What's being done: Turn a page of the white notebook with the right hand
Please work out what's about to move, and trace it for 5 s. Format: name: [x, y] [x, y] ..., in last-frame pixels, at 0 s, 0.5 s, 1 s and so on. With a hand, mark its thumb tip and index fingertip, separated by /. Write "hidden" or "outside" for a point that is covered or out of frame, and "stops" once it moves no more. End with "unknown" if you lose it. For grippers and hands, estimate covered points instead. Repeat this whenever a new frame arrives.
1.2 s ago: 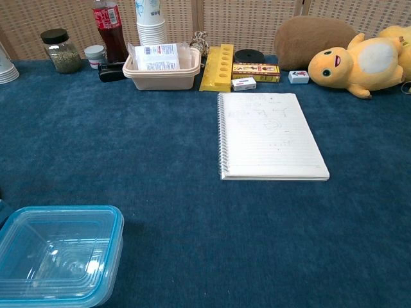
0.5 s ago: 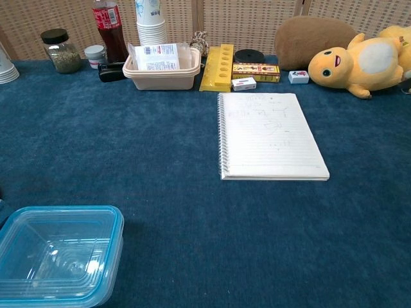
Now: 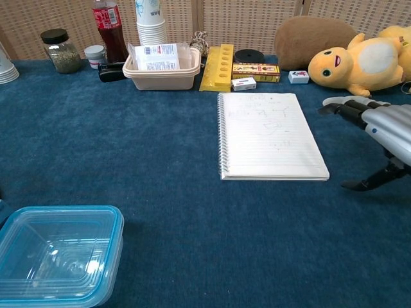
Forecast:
white spiral notebook: [269, 135] [269, 135] [269, 135] [266, 133] [259, 127] [248, 117] [244, 113] [241, 115] [234, 112] [225, 112] [226, 113]
silver and black robot hand: [342, 185]/[319, 112] [322, 185]/[297, 116] [318, 182]/[293, 116] [314, 171]/[291, 104] [303, 156]/[291, 83] [281, 130]/[274, 56] [250, 111]/[245, 31] [202, 104]/[191, 20] [163, 126]/[144, 38] [138, 153]/[114, 62] [143, 152]/[116, 60]

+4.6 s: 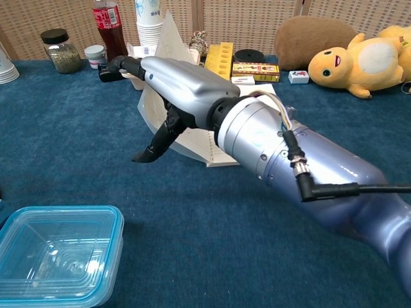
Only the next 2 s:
white spiral notebook: [222, 112] [227, 113] [234, 113] stops
silver and black robot hand: [132, 160]/[107, 68] [146, 149]/[119, 57] [173, 122]/[150, 29] [217, 95]/[202, 6] [304, 104]/[287, 15]

